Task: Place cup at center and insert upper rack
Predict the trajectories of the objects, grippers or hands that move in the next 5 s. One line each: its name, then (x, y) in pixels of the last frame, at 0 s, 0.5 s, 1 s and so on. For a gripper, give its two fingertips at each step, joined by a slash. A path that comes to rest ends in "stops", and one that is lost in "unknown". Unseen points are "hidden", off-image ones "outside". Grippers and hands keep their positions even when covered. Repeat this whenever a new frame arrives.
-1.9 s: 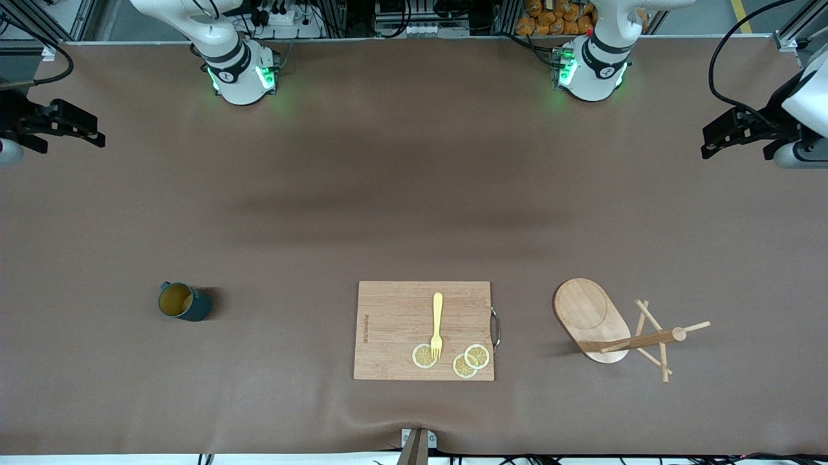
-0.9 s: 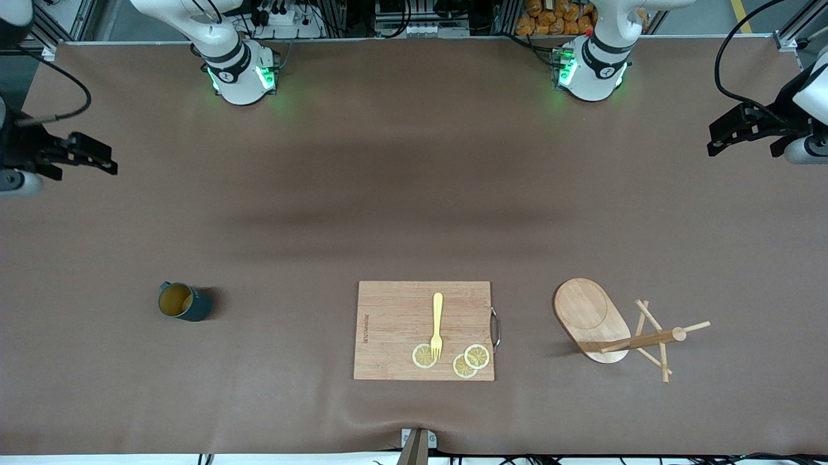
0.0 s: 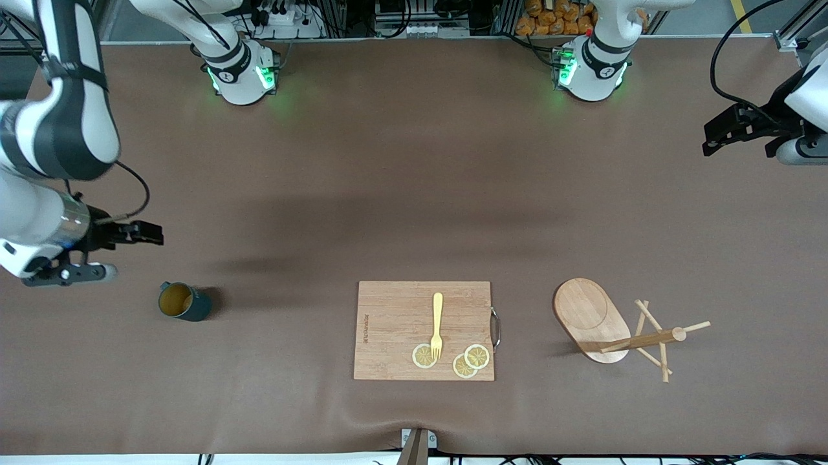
dark teal mug: (184, 302) (184, 302) (184, 302) (184, 302) (186, 302) (195, 301) (223, 292) (251, 283) hidden hidden hidden
robot's left gripper: (706, 152)/(764, 153) (705, 154)/(763, 154) (706, 154)/(763, 154) (707, 154)/(765, 154) (709, 154)/(767, 154) (710, 154)/(767, 154) (717, 155)/(774, 154) (725, 154)/(782, 152) (731, 154)/(788, 150) stops
robot's right gripper: (115, 245)/(159, 241) (156, 279)/(195, 275) (176, 294)/(214, 289) (180, 299)/(217, 293) (196, 298)/(205, 296) (200, 298)/(201, 297) (209, 300)/(211, 299) (250, 280)/(252, 280) (304, 256)/(306, 256) (371, 215)/(373, 215) (412, 178)/(414, 178)

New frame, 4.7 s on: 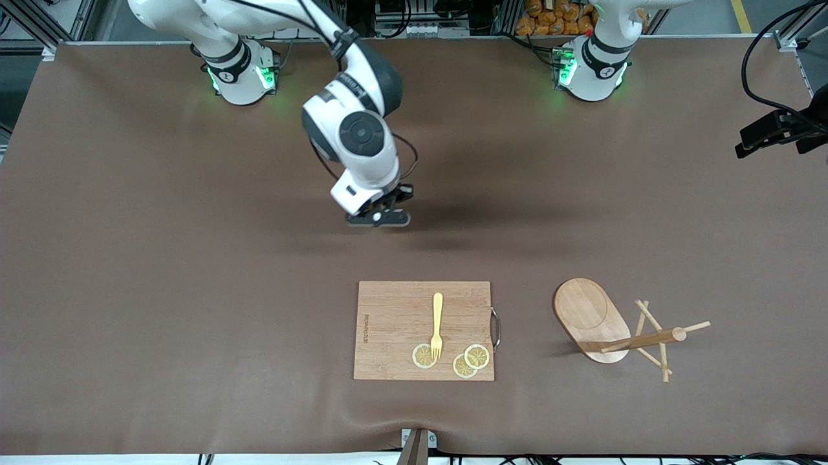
robot's left gripper: (739, 154)/(796, 149) (729, 158)/(784, 154) (692, 167)/(746, 161) (675, 169)/(727, 160) (670, 176)/(721, 166) (668, 179)/(720, 169) (655, 176)/(707, 168) (610, 162)/(662, 153) (538, 134)/(587, 121) (448, 110)/(495, 97) (394, 118)/(431, 102)
robot's right gripper: (386, 203)/(387, 203) (420, 168)/(422, 168) (439, 160)/(440, 160) (440, 158)/(442, 158) (440, 158)/(442, 158) (442, 161)/(446, 161) (433, 165)/(455, 160) (436, 169)/(467, 163) (370, 182)/(411, 174) (233, 179)/(282, 171) (114, 197)/(164, 187)

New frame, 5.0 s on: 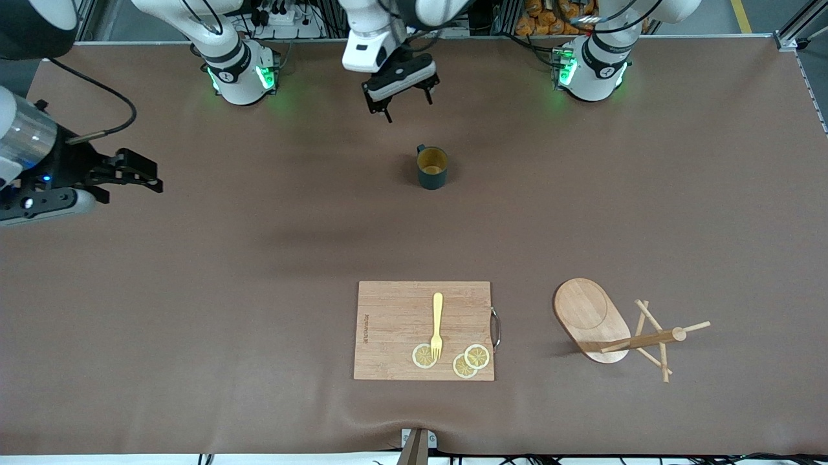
dark teal mug: (432, 167) (432, 167) (432, 167) (432, 167) (432, 167) (432, 167) (430, 171) (429, 175) (413, 181) (425, 206) (473, 229)
robot's left gripper: (391, 119)/(428, 102) (390, 124)/(418, 105) (411, 134)/(436, 117) (407, 148)/(432, 135) (412, 152)/(433, 141) (414, 162)/(435, 151) (416, 165)/(431, 158) (420, 165)/(427, 162) (403, 172)/(409, 168) (401, 193)/(408, 188) (470, 233)/(478, 227)
robot's right gripper: (110, 198)/(160, 187) (69, 200)/(119, 191) (61, 200)/(109, 191) (61, 201)/(110, 191) (61, 201)/(110, 191) (62, 201)/(110, 191) (62, 201)/(111, 191) (62, 201)/(111, 191) (42, 191)/(95, 182) (42, 186)/(95, 177) (39, 183)/(93, 174)

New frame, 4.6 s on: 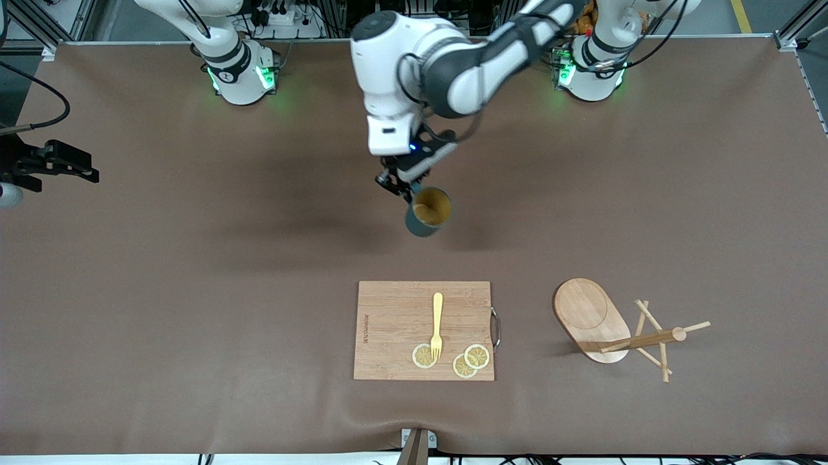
dark teal mug: (428, 211) (482, 233) (537, 255) (591, 278) (601, 269) (618, 270) (629, 277) (633, 284) (636, 294) (633, 301) (632, 304)
robot's left gripper: (409, 200)/(416, 195) (488, 239)/(496, 234) (565, 265)/(571, 259) (587, 261)/(590, 254) (600, 249)/(603, 244) (617, 250)/(620, 245) (634, 258)/(635, 253) (637, 263)/(637, 259) (643, 272)/(641, 268) (640, 278)/(637, 275) (640, 283)/(637, 280)
robot's right gripper: (42, 186)/(95, 177) (37, 179)/(91, 170) (27, 142)/(83, 133) (41, 146)/(97, 140) (49, 158)/(104, 151) (57, 166)/(111, 159) (70, 170)/(119, 165) stops

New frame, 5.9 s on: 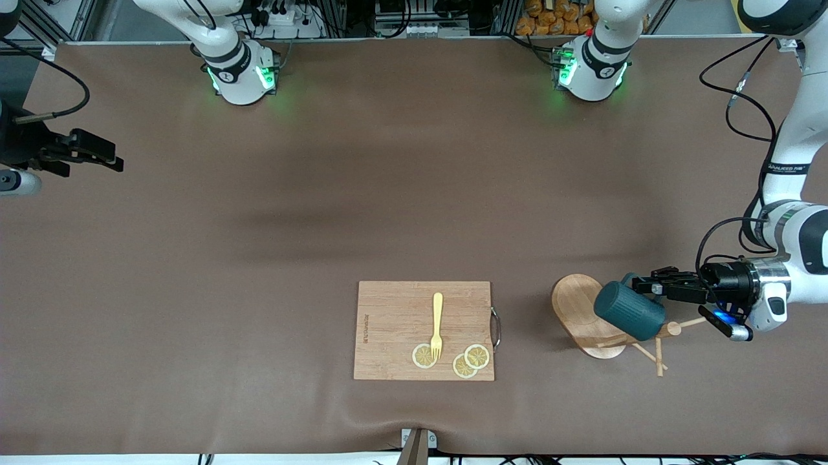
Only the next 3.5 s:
robot's left gripper: (639, 289)/(634, 285) (650, 298)/(632, 282) (680, 306)/(653, 285) (722, 277)/(694, 258) (749, 231)/(739, 218) (748, 182)/(783, 174) (748, 181)/(800, 175) (740, 162)/(794, 156)
robot's right gripper: (70, 171)/(120, 166) (70, 171)/(120, 166) (70, 171)/(120, 166) (52, 171)/(106, 165) (39, 155)/(96, 149) (47, 150)/(104, 142) (48, 162)/(104, 158) (59, 160)/(113, 156)

